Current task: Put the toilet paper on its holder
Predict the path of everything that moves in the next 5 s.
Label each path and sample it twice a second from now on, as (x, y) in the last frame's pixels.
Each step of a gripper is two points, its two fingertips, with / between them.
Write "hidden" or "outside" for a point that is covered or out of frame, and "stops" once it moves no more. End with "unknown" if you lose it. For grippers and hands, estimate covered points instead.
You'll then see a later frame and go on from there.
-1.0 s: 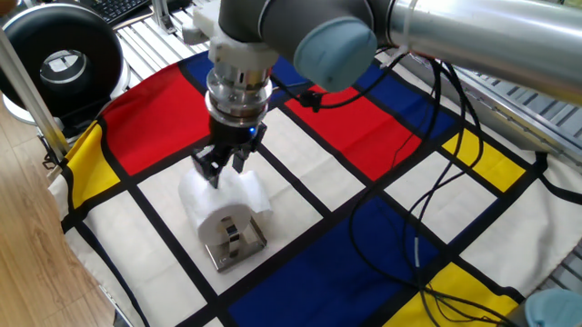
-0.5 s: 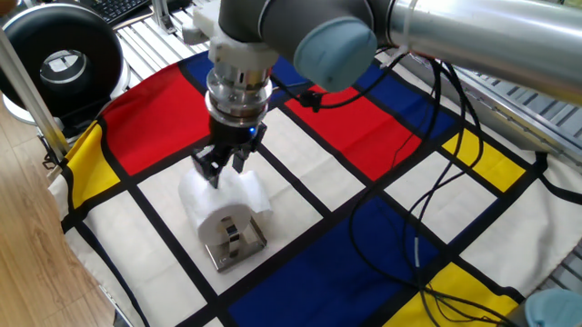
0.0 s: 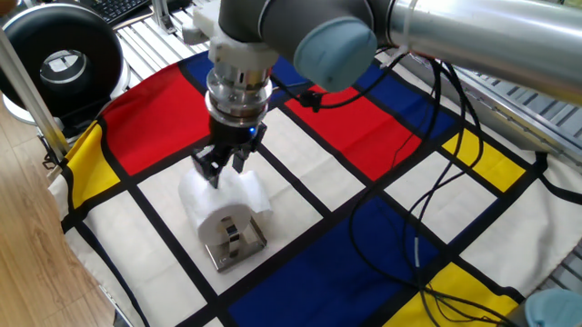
robot gripper: (216, 187)/(239, 173) (230, 180)/(246, 170) (259, 166)/(263, 164) (274, 159)/(277, 157) (277, 151)/(281, 149) (277, 149)/(280, 147) (277, 147)/(282, 145) (277, 147)/(282, 145) (277, 147)/(282, 145) (277, 147)/(282, 145) (271, 127)/(275, 125)

